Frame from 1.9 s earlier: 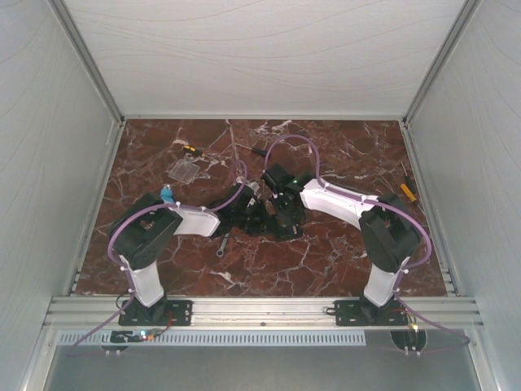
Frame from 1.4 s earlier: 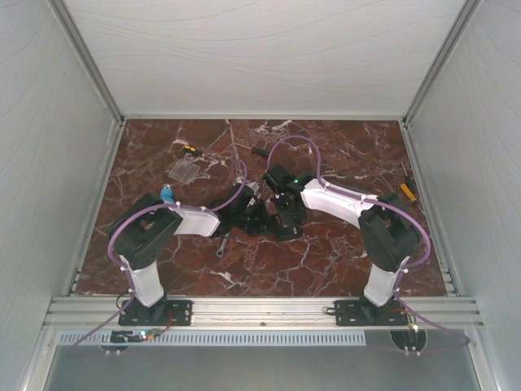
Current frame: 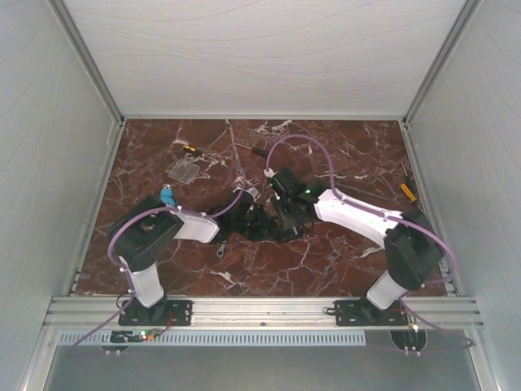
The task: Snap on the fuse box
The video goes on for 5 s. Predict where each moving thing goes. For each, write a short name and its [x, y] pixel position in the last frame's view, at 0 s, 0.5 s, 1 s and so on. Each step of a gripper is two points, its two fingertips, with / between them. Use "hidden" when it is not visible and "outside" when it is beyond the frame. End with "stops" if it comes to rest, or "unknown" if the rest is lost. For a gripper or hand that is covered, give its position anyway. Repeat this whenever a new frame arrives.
left gripper: [276, 223]/[276, 234] [255, 219]/[249, 229] [230, 215]/[216, 225] [215, 215]/[201, 226] [213, 216]/[200, 226] [213, 216]/[199, 226] [211, 216]/[198, 226] [211, 216]/[198, 226] [211, 216]/[198, 226] [215, 216]/[202, 227] [232, 219]/[225, 226]
right gripper: [286, 228]/[291, 226] [270, 225]/[276, 222] [251, 221]/[258, 218] [241, 217]/[246, 215] [246, 221]/[250, 220] [248, 226]/[252, 224] [249, 231]/[253, 229] [249, 233]/[253, 231] [249, 230]/[253, 229] [254, 232]/[258, 230] [262, 223]/[265, 223]

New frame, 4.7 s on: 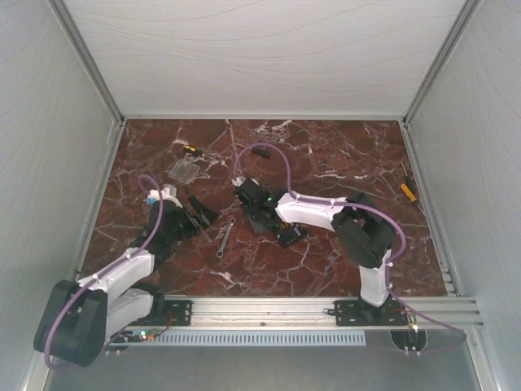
small blue fuse: hidden hidden hidden hidden hidden hidden [258, 212] [261, 230] [262, 232] hidden hidden
left gripper: [217, 217]/[204, 228] [244, 222]/[242, 225] [260, 224]/[258, 227] [269, 216]/[269, 218] [268, 216]/[267, 218] [266, 216]/[265, 218] [258, 212]/[257, 215] [260, 229]/[260, 232] stops
right gripper: [258, 233]/[261, 231] [265, 215]/[268, 216] [263, 210]/[265, 212] [265, 212]/[266, 214] [265, 212]/[267, 214] [263, 212]/[265, 215] [267, 214]/[269, 217] [265, 225]/[268, 229] [263, 229]/[265, 232] stops

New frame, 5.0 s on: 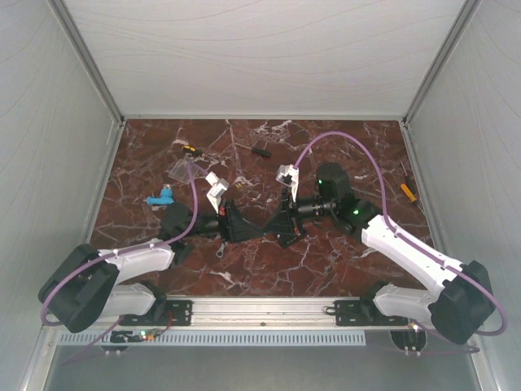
black fuse box: [288, 231] [288, 231] [288, 231] [288, 231] [274, 229] stops
left gripper: [264, 231]/[263, 235] [269, 226]/[269, 228] [273, 223]/[273, 228] [275, 223]/[274, 229] [262, 220]/[261, 227] [260, 223]/[259, 230] stops
right gripper: [263, 229]/[265, 231] [285, 218]/[287, 220] [293, 218]/[295, 220] [293, 219]/[296, 221] [283, 227]/[285, 229] [271, 230]/[274, 230] [269, 231]/[271, 231] stops

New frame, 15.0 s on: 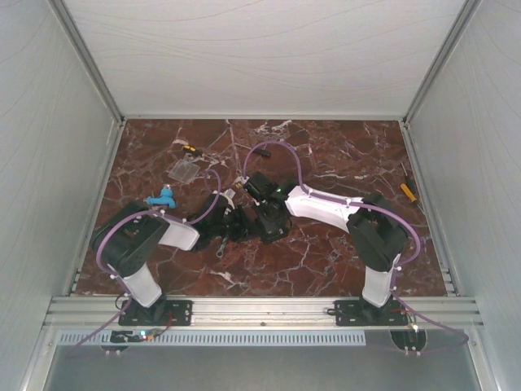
left gripper: [260, 226]/[260, 234] [260, 226]/[260, 234] [260, 226]/[260, 234] [260, 226]/[260, 234] [260, 226]/[260, 234] [260, 226]/[260, 234] [260, 226]/[260, 234] [259, 224]/[257, 232] [259, 222]/[254, 229] [252, 211]/[242, 218] [242, 197]/[229, 204]
right gripper: [270, 231]/[274, 231] [272, 233]/[275, 233] [271, 232]/[274, 232] [270, 231]/[273, 230] [269, 230]/[272, 229] [269, 231]/[273, 231] [270, 233]/[274, 232] [271, 228]/[276, 227] [272, 223]/[279, 221] [268, 216]/[280, 213] [264, 211]/[278, 207]

